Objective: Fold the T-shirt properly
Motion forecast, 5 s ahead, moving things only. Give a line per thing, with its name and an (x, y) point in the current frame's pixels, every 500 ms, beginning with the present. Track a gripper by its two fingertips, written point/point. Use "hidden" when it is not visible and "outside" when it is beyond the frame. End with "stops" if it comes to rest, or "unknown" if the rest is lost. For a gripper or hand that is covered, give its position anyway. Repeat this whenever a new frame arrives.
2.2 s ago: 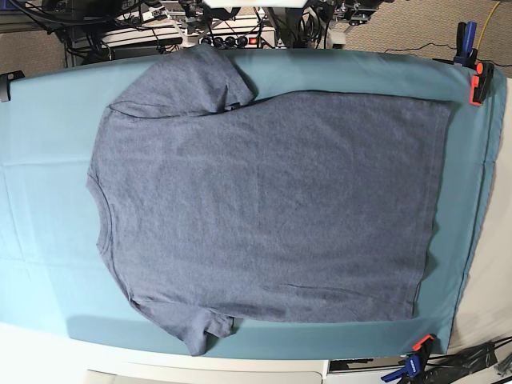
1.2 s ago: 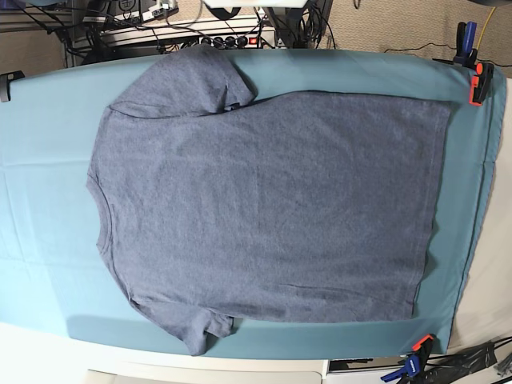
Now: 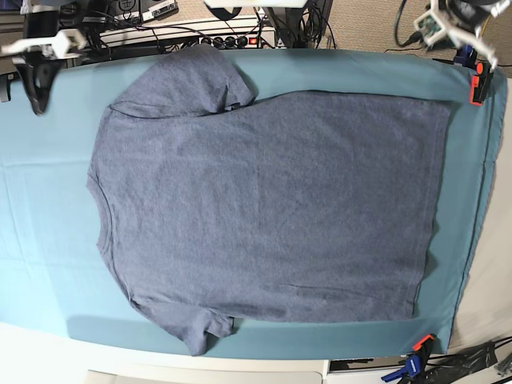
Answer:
robot's left gripper: (433, 58)/(430, 53) (430, 129)/(427, 124) (404, 114)/(401, 100) (423, 107)/(420, 91) stops
robot's right gripper: (33, 110)/(32, 110) (61, 142)/(61, 142) (102, 116)/(95, 126) (105, 110)/(99, 120) (106, 94)/(103, 105) (103, 89)/(102, 100) (108, 70)/(108, 82) (113, 75)/(113, 87) (139, 69)/(139, 80) (151, 71)/(151, 83) (147, 61)/(148, 72)

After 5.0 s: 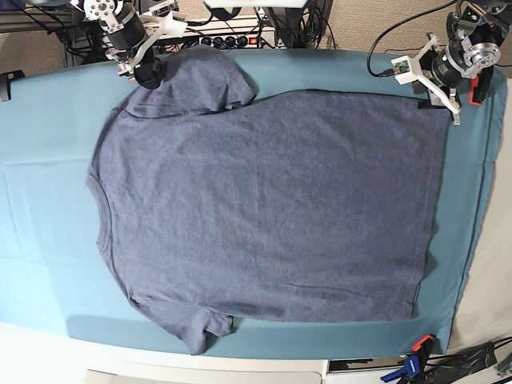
blue-grey T-shirt: (262, 202) (262, 202) (262, 202) (262, 202) (262, 202) (261, 202) (260, 202) (258, 198) (259, 186) (258, 174) (256, 167)
robot's left gripper: (422, 110)/(418, 94) (422, 110)/(418, 94) (422, 112)/(418, 96) (435, 125)/(430, 108) (438, 122)/(433, 109) (432, 114)/(431, 113) (429, 115)/(428, 114) (426, 105)/(425, 104) (447, 92)/(446, 91) (444, 80)/(443, 79) (441, 64)/(440, 63)
robot's right gripper: (147, 61)/(148, 72) (148, 57)/(148, 67) (154, 60)/(154, 61) (156, 60)/(156, 61) (156, 66)/(156, 66) (154, 78)/(154, 78) (131, 76)/(131, 77) (128, 58)/(128, 58) (127, 39)/(126, 39) (125, 22)/(125, 23) (124, 16)/(124, 16)

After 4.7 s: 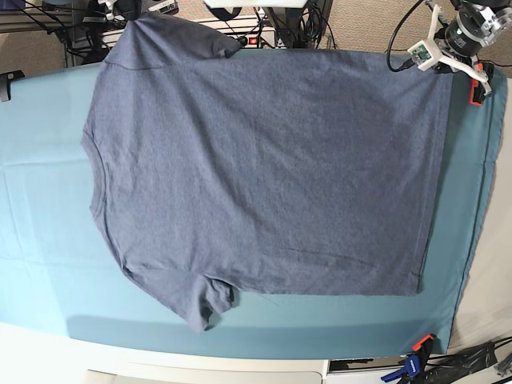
blue-grey T-shirt: (257, 170) (256, 165) (254, 168) (253, 177) (256, 189) (257, 193) (258, 197) stops
robot's left gripper: (441, 75)/(440, 74) (441, 58)/(440, 56) (438, 82)/(438, 81) (433, 114)/(432, 113) (437, 127)/(436, 126) (436, 136)/(435, 135) (443, 150)/(442, 149) (441, 151)/(440, 150) (441, 155)/(440, 153) (441, 153)/(441, 152) (449, 173)/(435, 157)
robot's right gripper: (123, 16)/(123, 17) (124, 16)/(123, 17) (122, 58)/(122, 58) (131, 129)/(131, 129) (144, 160)/(144, 161) (139, 161)/(139, 161) (129, 174)/(129, 174) (127, 179)/(126, 180) (126, 181)/(125, 182) (124, 182)/(124, 183) (107, 187)/(98, 192)

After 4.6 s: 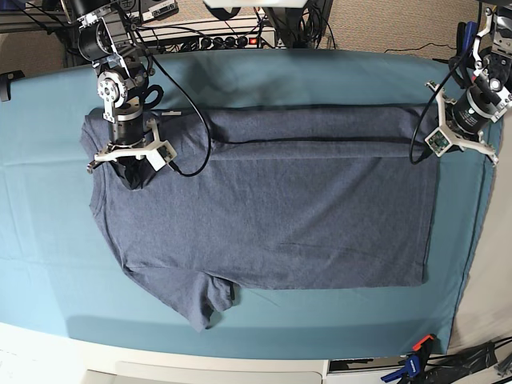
robot's left gripper: (441, 155)/(439, 153) (450, 169)/(437, 153) (425, 131)/(413, 112) (423, 124)/(411, 105) (422, 125)/(410, 106) (422, 125)/(410, 106) (422, 125)/(410, 106) (424, 124)/(411, 105) (420, 125)/(408, 107) (443, 113)/(433, 95) (440, 114)/(432, 97)
robot's right gripper: (125, 182)/(123, 184) (103, 184)/(94, 188) (118, 111)/(113, 120) (111, 83)/(101, 102) (105, 115)/(93, 133) (99, 103)/(88, 121) (98, 125)/(85, 143) (94, 116)/(83, 135) (90, 122)/(90, 124) (96, 125)/(95, 126) (95, 129)/(95, 130)

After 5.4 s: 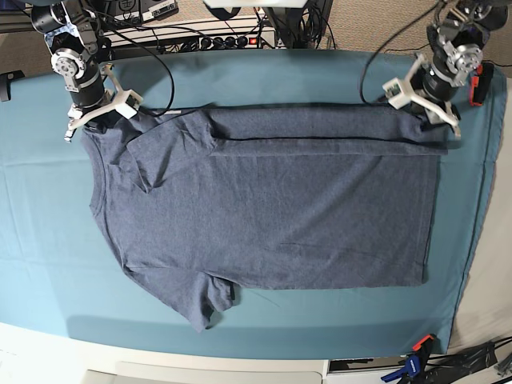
blue-grey T-shirt: (258, 201) (258, 201) (258, 200) (257, 184) (256, 174) (256, 166) stops
robot's left gripper: (426, 130)/(419, 114) (424, 122)/(423, 120) (426, 120)/(426, 119) (427, 98)/(426, 97) (428, 86)/(427, 84) (427, 78)/(426, 77) (427, 79)/(425, 75) (435, 88)/(426, 70) (425, 83)/(414, 63) (450, 181)/(430, 161) (463, 192)/(445, 178)
robot's right gripper: (94, 129)/(93, 130) (94, 129)/(93, 130) (86, 120)/(86, 121) (83, 93)/(83, 94) (81, 76)/(80, 77) (73, 81)/(72, 82) (73, 78)/(71, 82) (70, 51)/(64, 67) (60, 59)/(53, 73) (13, 175)/outside (45, 182)/(27, 178)

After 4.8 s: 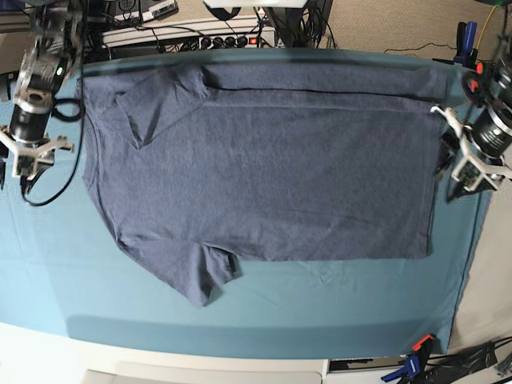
robot's left gripper: (460, 198)/(440, 181) (470, 215)/(452, 204) (458, 242)/(442, 239) (429, 266)/(416, 273) (440, 252)/(425, 257) (430, 244)/(417, 250) (415, 254)/(407, 257) (412, 256)/(411, 257) stops
robot's right gripper: (26, 183)/(6, 180) (65, 217)/(49, 213) (99, 251)/(81, 252) (91, 251)/(74, 252) (89, 252)/(72, 254) (89, 253)/(72, 254) (90, 251)/(72, 252) (84, 253)/(66, 253) (83, 267)/(66, 264) (142, 272)/(123, 269) (137, 255)/(118, 252)

